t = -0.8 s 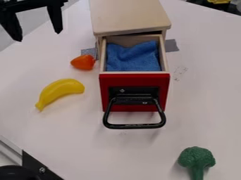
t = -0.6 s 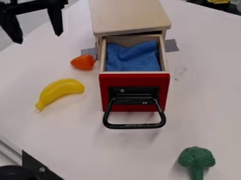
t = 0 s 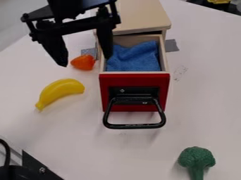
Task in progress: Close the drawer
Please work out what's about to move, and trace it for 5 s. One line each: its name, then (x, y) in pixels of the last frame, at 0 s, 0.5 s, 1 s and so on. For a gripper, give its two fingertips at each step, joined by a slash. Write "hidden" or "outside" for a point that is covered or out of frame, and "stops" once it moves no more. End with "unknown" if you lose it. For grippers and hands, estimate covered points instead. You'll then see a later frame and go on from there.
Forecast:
red-front wooden drawer with black handle: (134, 78) (134, 78) (134, 78) (134, 78) (134, 78) (134, 78) (134, 78) (134, 78) (134, 78) (136, 67) (135, 60)
black robot gripper: (64, 66)/(108, 58) (71, 78)/(113, 71) (71, 79)/(112, 70) (70, 70)/(110, 59) (91, 86)/(131, 79) (100, 92)/(139, 86) (106, 93)/(144, 88) (114, 96)/(151, 92) (121, 98)/(156, 96) (134, 76)/(167, 70) (136, 66)/(168, 59)

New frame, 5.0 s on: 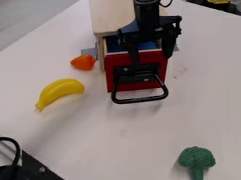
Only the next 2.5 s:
red-front wooden drawer with black handle: (135, 60) (134, 57) (133, 51) (133, 49) (132, 46) (131, 43)
black robot gripper: (136, 66)/(168, 59) (127, 68)/(159, 65) (123, 66)/(154, 63) (122, 63)/(153, 59) (121, 61)/(150, 58) (119, 60)/(148, 57)

